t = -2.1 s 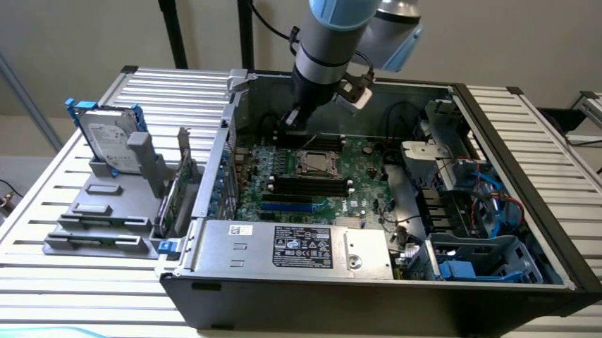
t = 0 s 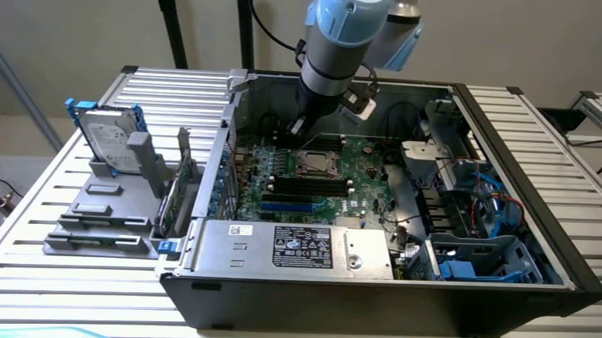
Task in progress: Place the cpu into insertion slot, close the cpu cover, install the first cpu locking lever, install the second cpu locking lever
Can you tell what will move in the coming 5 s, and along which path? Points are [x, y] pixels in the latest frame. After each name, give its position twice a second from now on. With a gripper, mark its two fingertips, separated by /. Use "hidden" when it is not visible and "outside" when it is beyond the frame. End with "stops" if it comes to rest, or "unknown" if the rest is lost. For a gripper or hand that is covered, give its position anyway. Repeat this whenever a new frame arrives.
gripper: [303, 136]/[303, 136] [303, 138]/[303, 138] [301, 141]/[301, 141] [301, 143]/[301, 143] [301, 145]/[301, 145] [301, 147]/[301, 146] stops

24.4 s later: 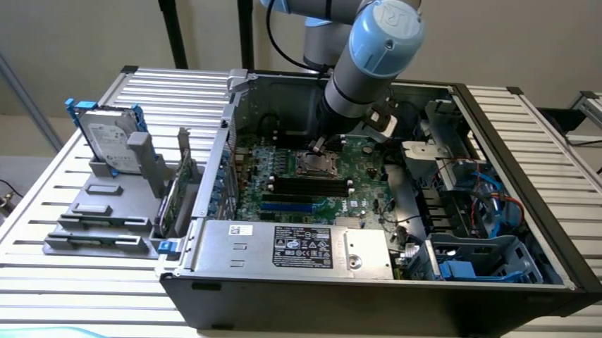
gripper: [318, 148]/[318, 148] [318, 148]/[318, 148] [318, 148]/[318, 148] [318, 148]/[318, 148] [318, 149]/[318, 149] [318, 149]/[318, 149] [317, 151]/[317, 151] [314, 153]/[315, 153] [312, 155]/[312, 155] [309, 157]/[309, 157] [307, 160]/[307, 160]

